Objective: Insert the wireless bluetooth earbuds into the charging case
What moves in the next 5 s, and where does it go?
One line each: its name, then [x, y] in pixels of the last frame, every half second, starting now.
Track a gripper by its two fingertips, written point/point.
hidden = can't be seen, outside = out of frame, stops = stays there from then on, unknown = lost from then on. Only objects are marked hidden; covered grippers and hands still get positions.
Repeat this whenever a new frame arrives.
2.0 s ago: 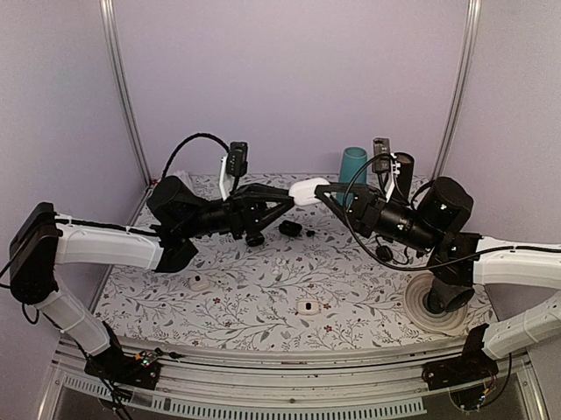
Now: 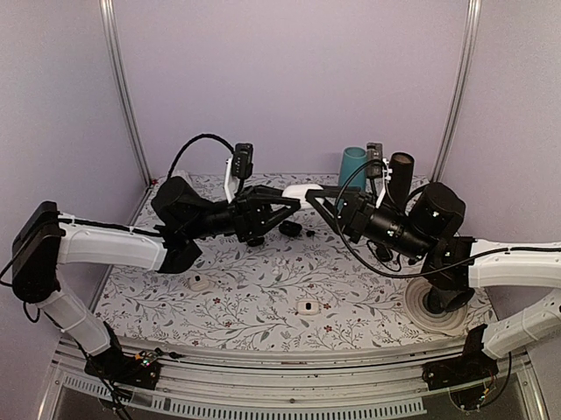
white charging case: [302, 195] [298, 210] [285, 213] [268, 214] [270, 215] [271, 212] [269, 205] [269, 206] [271, 210] [273, 210] [261, 197]
robot's left gripper: [301, 200]/[300, 205] [295, 216]/[293, 224] [279, 216]/[280, 223] [260, 213]/[261, 218] [268, 216]/[267, 222] [268, 213]/[267, 220] [268, 207]/[266, 216] [268, 206]/[267, 211] [269, 219]/[267, 225] [270, 213]/[269, 219] [258, 201]/[259, 206]
robot's right gripper: [308, 193]/[314, 189] [311, 194]/[320, 191] [302, 199]/[316, 196] [302, 202]/[318, 200] [280, 223]/[287, 213] [280, 221]/[281, 218] [277, 215]/[279, 212] [276, 215]/[280, 209] [286, 202]/[294, 198] [286, 203]/[294, 199] [293, 202]/[302, 200]

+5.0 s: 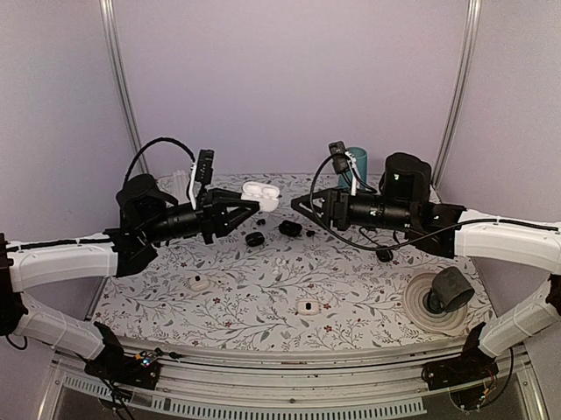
white charging case: [260, 196] [243, 186] [234, 181] [234, 181] [236, 184] [242, 190] stops
robot's left gripper: [256, 200]/[258, 205] [238, 190]/[240, 194] [230, 185]/[232, 189] [230, 186]/[232, 190] [231, 187]/[233, 190] [237, 193]/[239, 197] stops
robot's right gripper: [293, 203]/[303, 200] [279, 256]/[294, 255] [282, 266]/[297, 264] [280, 265]/[292, 261] [281, 265]/[285, 264] [309, 273]/[311, 273] [313, 278]/[326, 276] [304, 275]/[312, 272] [309, 282]/[315, 280] [311, 280]/[317, 277] [313, 277]/[319, 274]

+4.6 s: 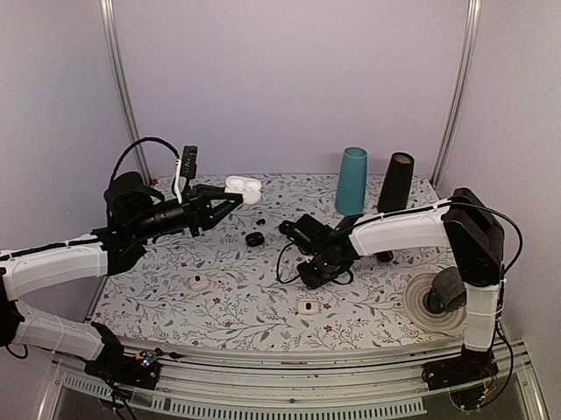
white charging case: [243, 190] [243, 188] [243, 187] [245, 189] [254, 197] [262, 207] [266, 217] [274, 225] [275, 226] [275, 225] [275, 221]
white earbud: hidden hidden hidden hidden hidden [316, 216] [305, 218] [292, 220] [285, 227] stops
robot's left gripper: [239, 194]/[241, 197] [239, 192]/[241, 195] [239, 192]/[241, 195] [240, 193]/[241, 196] [250, 201]/[250, 205] [256, 211]/[256, 215] [262, 221]/[260, 226] [271, 230]/[268, 236] [272, 229]/[269, 235] [273, 230]/[269, 236] [274, 225]/[271, 231]
robot's right gripper: [311, 279]/[318, 276] [313, 276]/[320, 273] [318, 271]/[322, 269] [319, 267]/[321, 267] [320, 229]/[321, 229] [320, 214]/[321, 214] [309, 218]/[309, 217] [295, 215]/[295, 214] [287, 227]/[287, 225] [286, 228]/[286, 226] [285, 231]/[288, 223]

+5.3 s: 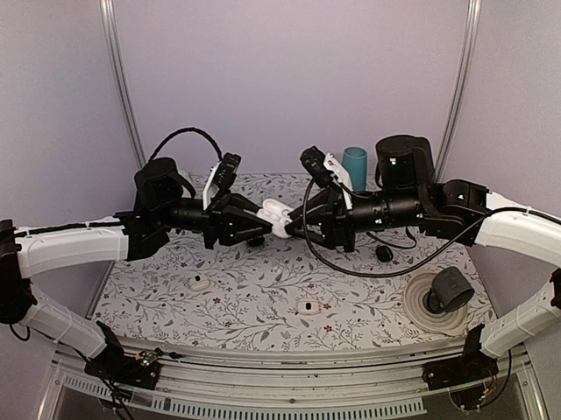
white charging case: [276, 218] [274, 212] [265, 195] [275, 192] [280, 193] [284, 193] [299, 180] [314, 173] [326, 177] [331, 182] [337, 181]
white earbud: [285, 221] [281, 216] [274, 198] [284, 193] [290, 194] [294, 193] [307, 181] [323, 175] [334, 179] [339, 184] [345, 184]
robot's left gripper: [274, 222]/[271, 228] [268, 214]/[266, 221] [262, 200]/[260, 206] [272, 196]/[271, 203] [281, 199]/[280, 205] [281, 198]/[280, 205] [280, 191]/[278, 213] [264, 196]/[274, 214] [270, 238]/[283, 246] [275, 261]/[284, 265] [271, 269]/[278, 272]
robot's right gripper: [287, 228]/[291, 217] [299, 216]/[308, 202] [297, 222]/[307, 207] [295, 212]/[299, 199] [290, 209]/[292, 200] [291, 205]/[293, 200] [302, 192]/[304, 187] [324, 184]/[327, 180] [331, 188]/[334, 185] [338, 193]/[341, 190] [341, 192]/[344, 189]

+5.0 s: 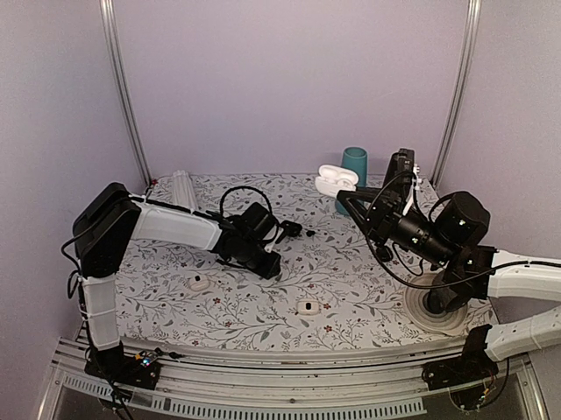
white charging case: [337, 181] [337, 180] [337, 180] [337, 181] [338, 184] [340, 186] [344, 186] [349, 189] [353, 188] stops
white earbud: [345, 184] [345, 183] [345, 183] [345, 184] [346, 186] [347, 188] [352, 187] [357, 190] [361, 190] stops
white earbud: hidden hidden hidden hidden hidden [278, 269] [280, 270] hidden hidden [303, 278] [304, 279]
robot's left gripper: [271, 269]/[278, 272] [274, 266]/[281, 269] [277, 264]/[284, 266] [281, 263]/[286, 265] [285, 264]/[285, 264] [280, 259]/[284, 261] [277, 265]/[279, 266] [290, 274]/[291, 274] [294, 277]/[297, 278] [300, 266]/[305, 268] [296, 263]/[302, 266]
robot's right gripper: [341, 192]/[344, 189] [342, 191]/[346, 188] [342, 191]/[345, 188] [342, 192]/[345, 189] [342, 194]/[345, 191] [343, 196]/[347, 194] [348, 194]/[352, 192] [353, 199]/[357, 196] [357, 198]/[361, 196] stops

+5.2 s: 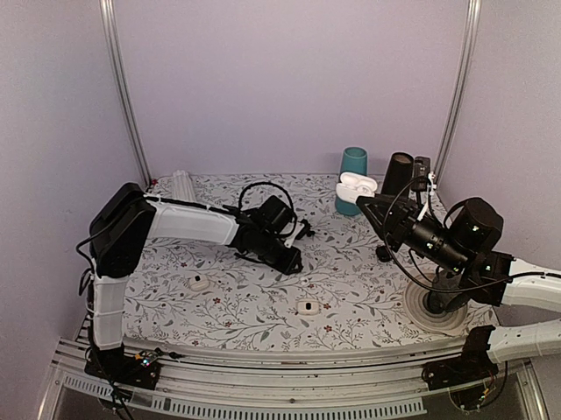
white charging case: [357, 188] [366, 186] [374, 188] [374, 190] [374, 190] [374, 191] [373, 192] [372, 195] [361, 210] [343, 227] [330, 239]
white earbud: [365, 190] [374, 188] [381, 190] [381, 192] [381, 192] [381, 194] [380, 195] [379, 198] [368, 212] [350, 228] [337, 240]
white earbud: [304, 280] hidden hidden hidden hidden hidden hidden hidden [300, 243] [302, 236] [304, 228]
robot's left gripper: [295, 267]/[301, 270] [307, 272]/[312, 274] [307, 275]/[312, 277] [306, 275]/[312, 277] [299, 278]/[305, 280] [298, 279]/[303, 281] [297, 281]/[301, 282] [297, 280]/[297, 281] [298, 253]/[298, 253] [289, 233]/[289, 233] [305, 239]/[305, 240]
robot's right gripper: [360, 198]/[364, 196] [371, 194]/[374, 192] [378, 199]/[382, 197] [378, 202]/[381, 199] [378, 201]/[382, 199] [378, 202]/[381, 199] [377, 203]/[381, 201] [376, 205]/[380, 203] [364, 222]/[368, 217] [347, 243]/[349, 236] [336, 249]/[337, 241]

